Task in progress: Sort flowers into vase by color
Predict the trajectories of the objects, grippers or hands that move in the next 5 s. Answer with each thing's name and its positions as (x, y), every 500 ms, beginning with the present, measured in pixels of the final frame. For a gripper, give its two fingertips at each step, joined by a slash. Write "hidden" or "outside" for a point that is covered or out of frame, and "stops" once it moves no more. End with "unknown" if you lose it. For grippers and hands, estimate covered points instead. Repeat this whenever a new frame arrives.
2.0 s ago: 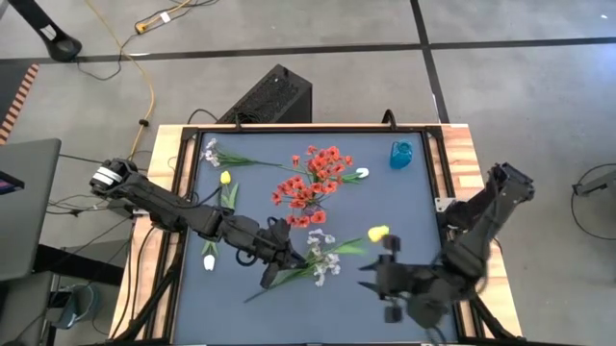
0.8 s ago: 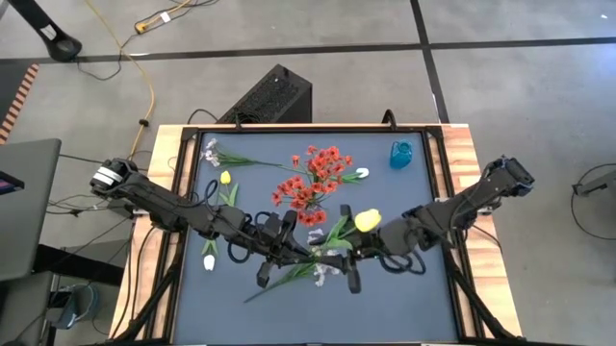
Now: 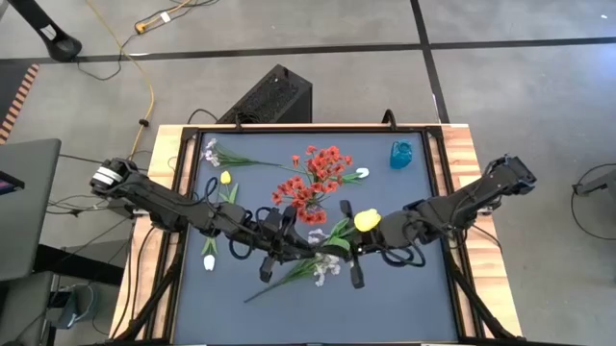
yellow tulip: (343, 232) (397, 210) (383, 199) (369, 189) (355, 187) (343, 181) (336, 177) (332, 176) (328, 176) (334, 178) (334, 178)
robot's left gripper: (316, 251)/(314, 255) (292, 222)/(290, 234) (283, 209)/(283, 222) (281, 209)/(282, 220) (280, 205)/(282, 216) (279, 208)/(281, 218) (278, 208)/(280, 219) (279, 212)/(281, 222) (278, 217)/(280, 228) (261, 221)/(264, 231) (233, 209)/(242, 214)
robot's right gripper: (313, 247)/(313, 247) (365, 215)/(365, 214) (359, 183)/(359, 183) (340, 180)/(340, 179) (328, 185)/(328, 185) (320, 182)/(321, 182) (318, 184)/(319, 183) (313, 188)/(313, 188) (313, 196)/(317, 189) (334, 201)/(340, 190) (354, 212)/(358, 200)

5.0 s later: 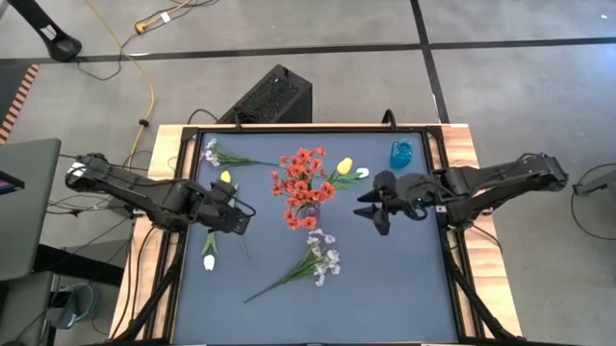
yellow tulip: (231, 205) (231, 205) (231, 205) (231, 205) (235, 203) (253, 167) (239, 164) (250, 201) (286, 230) (260, 181) (246, 144)
robot's left gripper: (233, 209)/(242, 214) (239, 226)/(248, 225) (232, 223)/(241, 223) (231, 221)/(241, 221) (236, 221)/(236, 221) (255, 187)/(255, 187) (247, 172)/(247, 172) (268, 218)/(268, 218) (288, 239)/(288, 239) (262, 192)/(262, 192) (259, 167)/(259, 167)
robot's right gripper: (354, 212)/(358, 200) (359, 224)/(361, 210) (354, 209)/(357, 197) (348, 200)/(353, 189) (348, 200)/(353, 189) (348, 199)/(353, 190) (347, 205)/(351, 196) (342, 243)/(344, 231) (333, 264)/(331, 251) (334, 278)/(332, 265) (327, 262)/(326, 250)

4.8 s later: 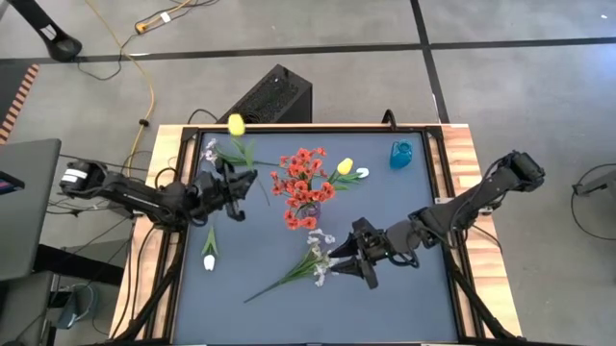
yellow tulip: (244, 152) (248, 134) (259, 141) (276, 173) (300, 203) (302, 201) (305, 196) (335, 201) (371, 211) (361, 193) (353, 191)
robot's left gripper: (257, 173)/(257, 173) (262, 159)/(262, 159) (271, 170)/(271, 170) (257, 195)/(257, 195) (291, 216)/(291, 216) (292, 215)/(292, 215) (292, 215)/(292, 215) (281, 192)/(280, 203) (273, 189)/(273, 201) (260, 180)/(261, 188) (265, 190)/(269, 194)
robot's right gripper: (330, 269)/(329, 256) (325, 258)/(324, 247) (330, 250)/(328, 239) (332, 237)/(326, 224) (314, 223)/(312, 204) (286, 222)/(286, 203) (285, 212)/(285, 205) (326, 223)/(326, 222) (344, 217)/(344, 216) (337, 195)/(337, 194) (332, 186)/(333, 185)

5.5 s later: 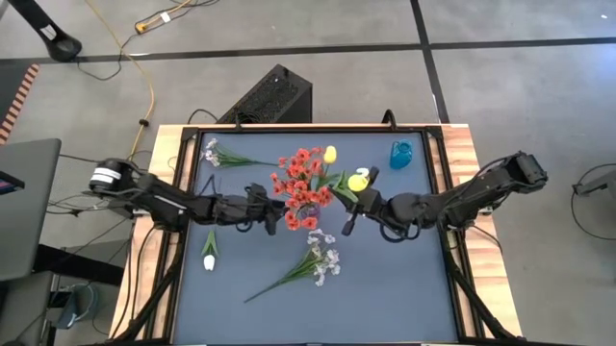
yellow tulip: (324, 171) (324, 171) (325, 172) (324, 174) (329, 178) (334, 181) stops
yellow tulip: (346, 188) (343, 186) (337, 186) (326, 190) (323, 192) (325, 197) (329, 203) stops
robot's left gripper: (287, 204)/(291, 209) (300, 204)/(303, 210) (299, 201)/(302, 207) (299, 202)/(302, 209) (299, 203)/(302, 210) (299, 204)/(302, 211) (299, 207)/(302, 213) (299, 211)/(302, 218) (294, 236)/(295, 244) (277, 266)/(277, 275) (279, 274)/(281, 284)
robot's right gripper: (329, 186)/(329, 185) (327, 187)/(328, 186) (322, 187)/(323, 186) (312, 194)/(313, 193) (313, 200)/(313, 199) (313, 202)/(314, 200) (315, 206)/(318, 199) (337, 231)/(339, 220) (361, 247)/(361, 236) (376, 262)/(375, 250) (380, 269)/(380, 258)

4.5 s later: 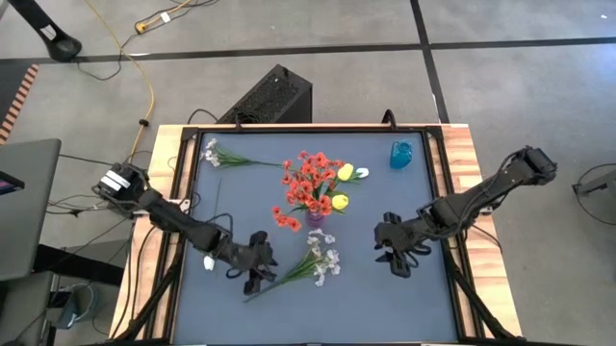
white flower bunch: (306, 266) (306, 266) (309, 267) (332, 261) (364, 266) (378, 243) (385, 210) (408, 212) (407, 203) (428, 174) (449, 146)
robot's left gripper: (277, 266)/(277, 275) (279, 274)/(281, 284) (280, 286)/(282, 295) (292, 294)/(292, 295) (314, 268)/(314, 268) (329, 246)/(329, 246) (339, 233)/(339, 233) (359, 231)/(359, 231) (359, 227)/(359, 227) (359, 222)/(359, 222) (338, 210)/(338, 220)
robot's right gripper: (376, 262)/(375, 250) (380, 269)/(380, 258) (386, 277)/(387, 268) (388, 265)/(386, 256) (408, 222)/(407, 216) (393, 222)/(392, 215) (369, 236)/(366, 214) (368, 242)/(362, 220) (368, 231)/(362, 209) (363, 218)/(360, 205) (393, 180)/(393, 179)

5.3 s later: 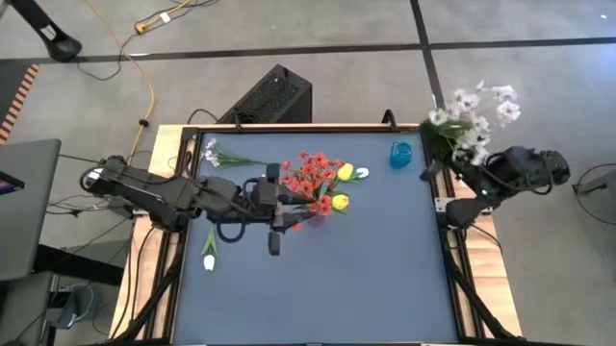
white flower bunch: (462, 129) (433, 115) (417, 113) (406, 119) (399, 126) (398, 132) stops
robot's left gripper: (316, 203)/(317, 213) (314, 205)/(315, 215) (313, 208)/(315, 218) (313, 208)/(314, 218) (310, 212)/(311, 222) (316, 190)/(318, 201) (280, 115)/(284, 123) (255, 146)/(257, 153) (248, 157)/(249, 167) (245, 161)/(246, 170) (248, 161)/(248, 161)
robot's right gripper: (419, 128)/(420, 127) (413, 124)/(414, 123) (406, 124)/(407, 124) (398, 140)/(409, 134) (399, 157)/(412, 148) (391, 189)/(399, 182) (389, 206)/(396, 198) (386, 219)/(392, 211) (383, 249)/(387, 237) (390, 267)/(392, 254) (388, 270)/(389, 257)

